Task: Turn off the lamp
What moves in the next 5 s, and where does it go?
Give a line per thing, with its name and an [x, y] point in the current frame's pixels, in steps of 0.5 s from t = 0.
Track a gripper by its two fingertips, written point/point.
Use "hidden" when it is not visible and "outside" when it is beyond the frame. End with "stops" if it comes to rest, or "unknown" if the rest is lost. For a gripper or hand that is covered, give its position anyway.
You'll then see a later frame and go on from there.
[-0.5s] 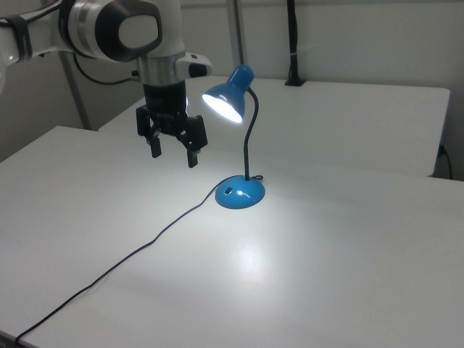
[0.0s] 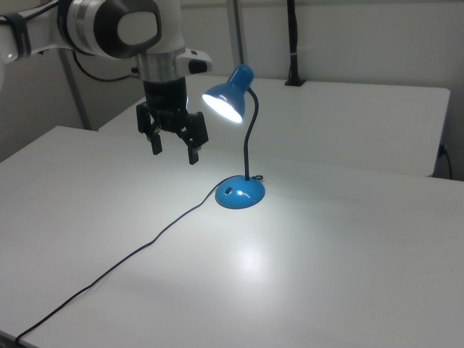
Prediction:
gripper: [194, 162]/[160, 154] [201, 156]/[168, 148] [233, 159]/[201, 152] [242, 170]/[220, 166] [231, 169]/[231, 169] [238, 178]/[238, 178] [238, 186]/[237, 186] [229, 185]/[228, 185] [227, 186]/[227, 186] [229, 191]/[229, 191] [233, 191]/[232, 191]

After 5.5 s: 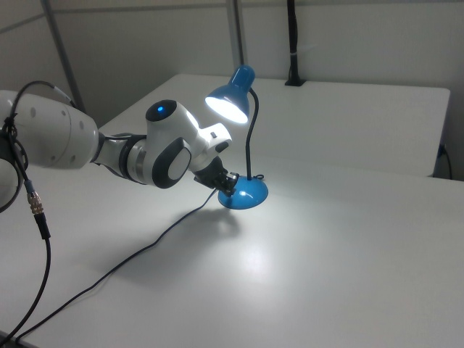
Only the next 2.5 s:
gripper: [230, 194]/[230, 194] [231, 193]/[231, 193] [230, 194]/[230, 194] [229, 191]/[229, 191] [203, 178]/[200, 177] [183, 174]/[161, 165]

